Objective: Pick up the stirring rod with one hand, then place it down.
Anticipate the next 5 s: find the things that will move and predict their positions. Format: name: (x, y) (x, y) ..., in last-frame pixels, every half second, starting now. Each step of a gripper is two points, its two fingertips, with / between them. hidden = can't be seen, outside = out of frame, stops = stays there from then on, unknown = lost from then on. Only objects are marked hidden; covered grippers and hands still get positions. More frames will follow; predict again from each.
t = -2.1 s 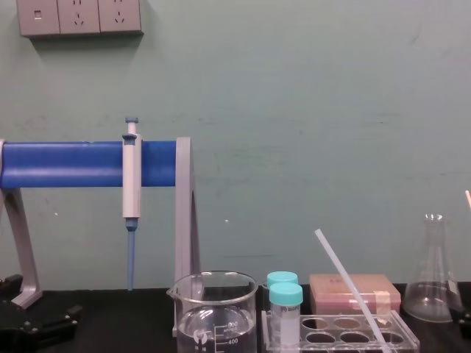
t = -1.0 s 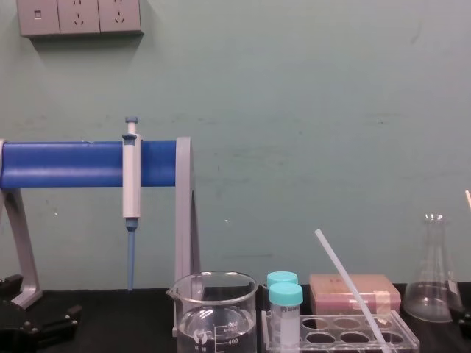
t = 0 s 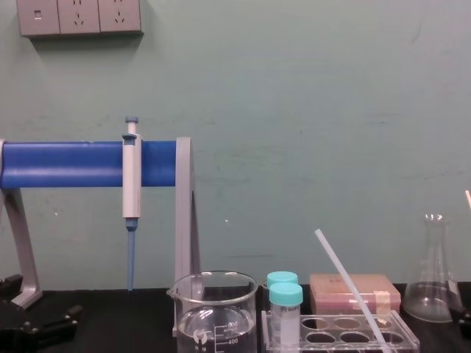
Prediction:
right black gripper: (453, 313)/(470, 274) (441, 302)/(468, 261) (403, 273)/(448, 230) (370, 261)/(409, 220) (346, 261)/(379, 224) (329, 261)/(357, 230) (316, 268)/(341, 241) (314, 275)/(341, 249) (316, 274)/(341, 250) (321, 269)/(336, 253) (327, 265)/(334, 257)

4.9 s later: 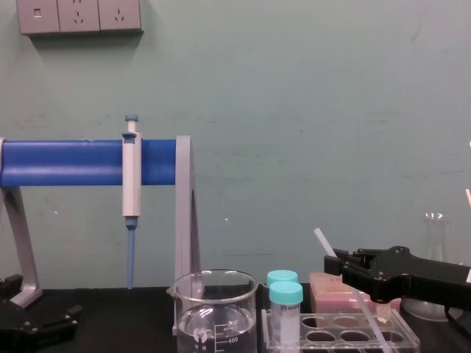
white translucent stirring rod: (361, 306) (362, 305) (363, 289) (365, 230) (382, 196) (389, 213) stops
right black gripper: (327, 265)/(333, 257) (330, 263)/(334, 257) (330, 246)/(336, 239) (333, 183)/(341, 175) (356, 149)/(366, 140) (371, 161)/(382, 153) stops

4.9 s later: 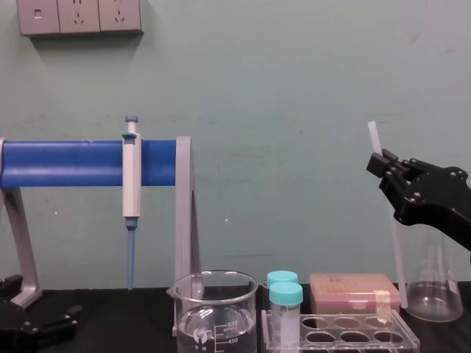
white translucent stirring rod: (389, 215) (389, 215) (389, 215) (389, 215) (387, 216) (381, 225) (377, 237) (377, 253) (377, 269) (376, 282) (375, 286)
right black gripper: (371, 163)/(382, 155) (371, 163)/(382, 155) (371, 163)/(382, 155) (371, 163)/(382, 155) (369, 164)/(380, 156) (363, 172)/(374, 164) (358, 184)/(369, 177) (358, 199)/(368, 192) (358, 216)/(368, 209) (355, 229)/(365, 223) (354, 234)/(364, 228)

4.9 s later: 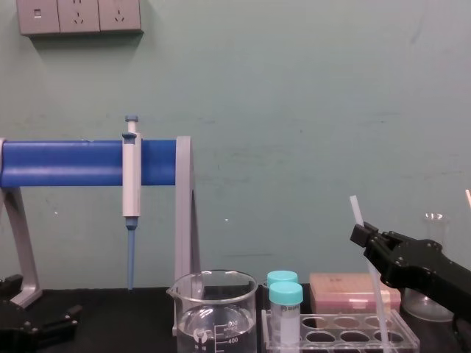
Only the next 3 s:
white translucent stirring rod: (375, 286) (372, 285) (361, 305) stops
right black gripper: (354, 234)/(364, 228) (352, 232)/(363, 226) (341, 234)/(368, 224) (335, 237)/(375, 223) (360, 216)/(407, 203) (420, 244)/(459, 219) (433, 260)/(470, 231)

